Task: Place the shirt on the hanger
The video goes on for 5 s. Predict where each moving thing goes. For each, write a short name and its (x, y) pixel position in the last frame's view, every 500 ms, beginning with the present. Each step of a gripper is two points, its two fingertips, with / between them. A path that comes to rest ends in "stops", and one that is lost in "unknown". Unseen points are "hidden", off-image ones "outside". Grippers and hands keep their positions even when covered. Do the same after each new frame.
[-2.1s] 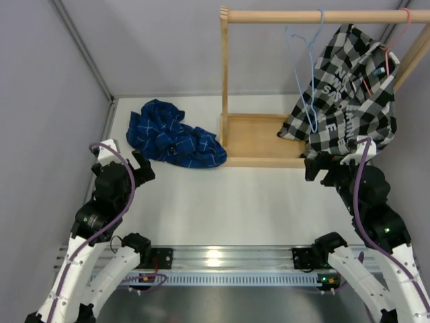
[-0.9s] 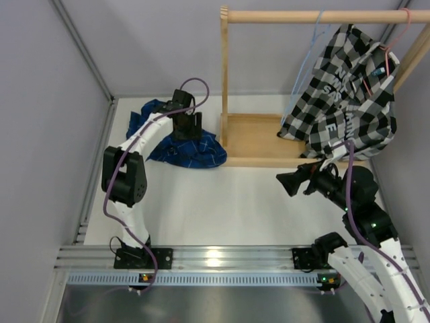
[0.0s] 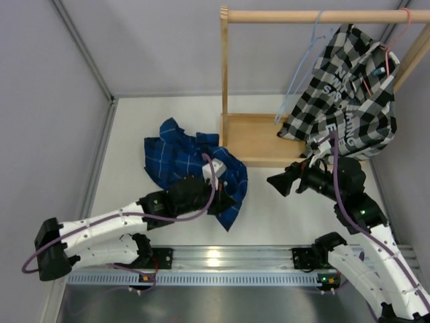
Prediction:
blue plaid shirt: (195, 170) (193, 181) (194, 182) (194, 181) (195, 180) (194, 180) (193, 174) (193, 174) (197, 167) (211, 170) (228, 219)
robot's left gripper: (235, 201)/(235, 201) (219, 199)/(239, 210) (154, 184)/(178, 175) (158, 189)/(180, 183) (173, 195)/(194, 192) (175, 195)/(196, 192) (192, 196)/(215, 199) (199, 198)/(205, 199) (194, 170)/(194, 170) (195, 108)/(195, 108) (208, 184)/(208, 184)
robot's right gripper: (268, 178)/(285, 168) (251, 200)/(264, 191) (229, 214)/(237, 204) (216, 202)/(217, 201) (211, 198)/(214, 195) (220, 208)/(221, 207) (218, 182)/(219, 182) (221, 186)/(222, 185) (221, 180)/(222, 179) (221, 121)/(222, 120) (244, 190)/(245, 189)

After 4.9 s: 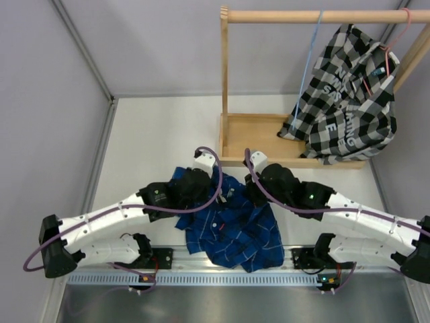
blue plaid shirt: (228, 219) (226, 217) (224, 216) (224, 216) (224, 216) (224, 216) (224, 216) (224, 216) (224, 214) (221, 210) (222, 209)
light blue wire hanger: (306, 69) (305, 69) (306, 69) (305, 69) (305, 69) (306, 68) (312, 65) (310, 62) (297, 99) (265, 170) (263, 175)
robot's left gripper: (207, 184)/(207, 184) (206, 172)/(206, 172) (206, 172)/(206, 172) (200, 175)/(200, 175) (197, 177)/(197, 177) (197, 178)/(197, 178) (198, 178)/(198, 178) (200, 178)/(200, 178) (201, 167)/(201, 167) (202, 161)/(202, 161) (211, 159)/(211, 159)
robot's right gripper: (243, 193)/(244, 192) (239, 185)/(252, 174) (277, 135)/(307, 129) (291, 97)/(304, 96) (299, 96)/(301, 96) (316, 96)/(317, 96) (314, 89)/(315, 88) (317, 81)/(318, 81) (309, 136)/(310, 135) (288, 193)/(288, 192) (282, 197)/(282, 196)

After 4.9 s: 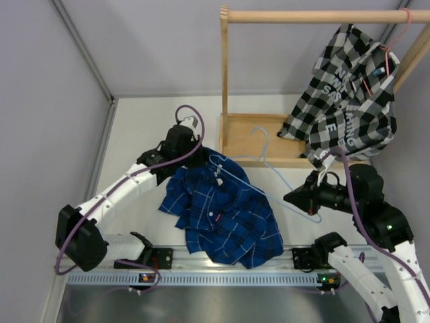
blue plaid shirt: (222, 209) (224, 211) (220, 207) (218, 201) (215, 196) (213, 191) (210, 186) (208, 188) (208, 193) stops
light blue wire hanger: (265, 175) (250, 174) (233, 171) (228, 169) (226, 165) (224, 162) (225, 162) (230, 164) (227, 172) stops
robot's left gripper: (209, 160)/(209, 160) (227, 169)/(227, 169) (229, 169)/(229, 169) (223, 156)/(223, 156) (224, 159)/(224, 159) (213, 147)/(226, 156) (170, 112)/(197, 133) (212, 126)/(215, 151) (220, 139)/(219, 160) (223, 158)/(221, 167) (223, 158)/(221, 168)
robot's right gripper: (284, 196)/(284, 196) (267, 193)/(267, 192) (246, 191)/(246, 190) (247, 185)/(247, 184) (239, 182)/(239, 182) (239, 179)/(239, 178) (241, 178)/(241, 178) (246, 183)/(247, 182) (246, 189)/(247, 188) stops

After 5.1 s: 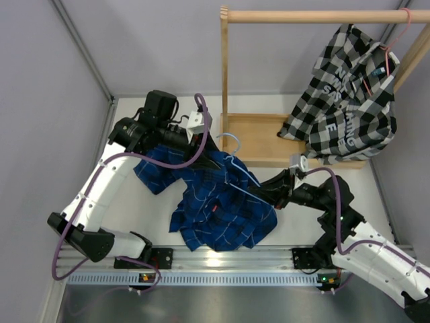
blue plaid shirt: (208, 196) (209, 198) (209, 198) (210, 199) (210, 195) (207, 190) (205, 187) (203, 184) (208, 186) (210, 186) (213, 185)
light blue wire hanger: (225, 173) (224, 178) (224, 174) (225, 171) (230, 151) (228, 141) (225, 133) (224, 130) (221, 137) (220, 146) (219, 152)
robot's left gripper: (223, 158)/(221, 168) (221, 143)/(220, 169) (218, 162)/(218, 167) (216, 165)/(216, 166) (211, 149)/(211, 149) (210, 144)/(211, 145) (207, 136)/(208, 137) (207, 135)/(208, 135) (203, 142)/(204, 143) (199, 163)/(200, 164) (196, 169)/(196, 170)
robot's right gripper: (247, 189)/(247, 188) (247, 193)/(247, 192) (249, 191)/(249, 191) (248, 193)/(255, 169) (262, 193)/(271, 178) (239, 186)/(246, 181) (230, 188)/(238, 183) (233, 176)/(238, 175) (258, 150)/(258, 150) (263, 138)/(264, 138) (259, 131)/(260, 131)

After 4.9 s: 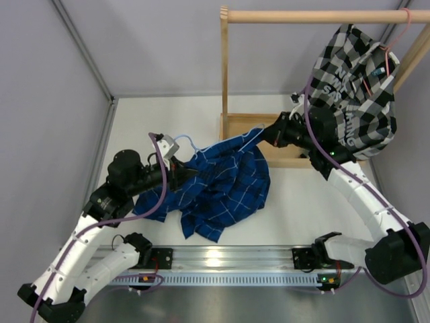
blue plaid shirt: (212, 186) (221, 182) (221, 182) (222, 182) (222, 181) (222, 181) (222, 180) (223, 179) (224, 177) (223, 176) (217, 176)
light blue wire hanger: (218, 152) (225, 151) (227, 149) (229, 148) (228, 147) (227, 147) (228, 144) (228, 142) (227, 137) (227, 135) (224, 138)
robot's left gripper: (196, 170)/(197, 170) (205, 169)/(205, 170) (218, 173)/(219, 174) (215, 171)/(216, 172) (214, 173)/(215, 173) (212, 170)/(213, 170) (213, 168)/(214, 168) (211, 166)/(212, 167) (210, 164)/(211, 164) (210, 165)/(211, 166) (205, 166)/(205, 167)
robot's right gripper: (259, 133)/(260, 132) (266, 125)/(267, 125) (265, 117)/(266, 117) (268, 122)/(269, 122) (270, 123)/(270, 123) (266, 119)/(267, 119) (266, 115)/(267, 115) (264, 112)/(265, 112) (259, 107)/(260, 106) (260, 101)/(260, 101) (261, 114)/(262, 114)

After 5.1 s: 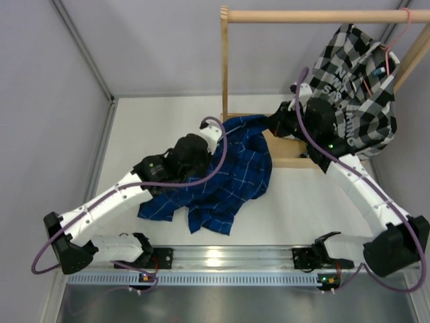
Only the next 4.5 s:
blue plaid shirt: (216, 176) (215, 168) (231, 194) (237, 197) (253, 186) (272, 183) (261, 177) (263, 159) (271, 138) (270, 169)
light blue wire hanger: (224, 138) (228, 128) (258, 174) (269, 177) (283, 160) (293, 159) (287, 158) (297, 134) (314, 106) (294, 131)
robot's left gripper: (206, 160)/(207, 161) (220, 134)/(220, 134) (246, 174)/(246, 175) (254, 176)/(253, 178) (197, 138)/(217, 157) (195, 155)/(206, 158) (177, 127)/(177, 127) (172, 127)/(172, 127) (147, 71)/(147, 71) (165, 99)/(190, 99)
robot's right gripper: (262, 121)/(262, 121) (254, 153)/(264, 148) (277, 161)/(286, 138) (259, 160)/(260, 159) (283, 135)/(283, 134) (288, 131)/(289, 130) (292, 138)/(293, 137) (298, 127)/(299, 126) (327, 69)/(328, 68) (297, 111)/(298, 110)

